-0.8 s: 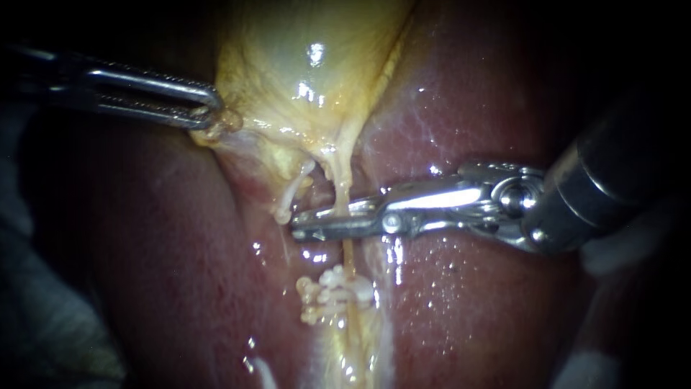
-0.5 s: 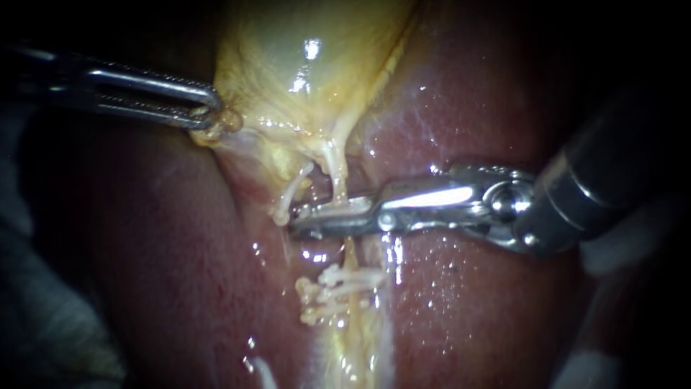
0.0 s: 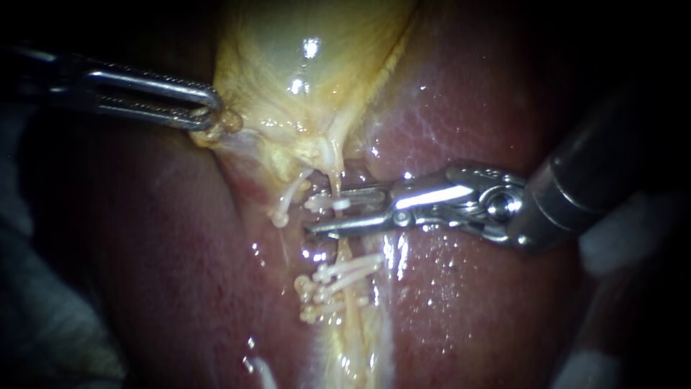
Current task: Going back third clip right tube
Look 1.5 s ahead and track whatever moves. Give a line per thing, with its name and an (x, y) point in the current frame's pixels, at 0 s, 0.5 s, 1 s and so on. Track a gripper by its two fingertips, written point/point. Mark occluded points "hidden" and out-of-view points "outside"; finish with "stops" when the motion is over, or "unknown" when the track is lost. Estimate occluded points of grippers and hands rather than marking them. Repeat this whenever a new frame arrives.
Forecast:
left gripper: (219, 103)/(212, 124) (216, 102)/(208, 123) (215, 102)/(207, 123) (241, 108)/(233, 130)
right gripper: (311, 200)/(307, 230) (366, 186)/(363, 242) (401, 185)/(404, 252) (420, 177)/(424, 249)

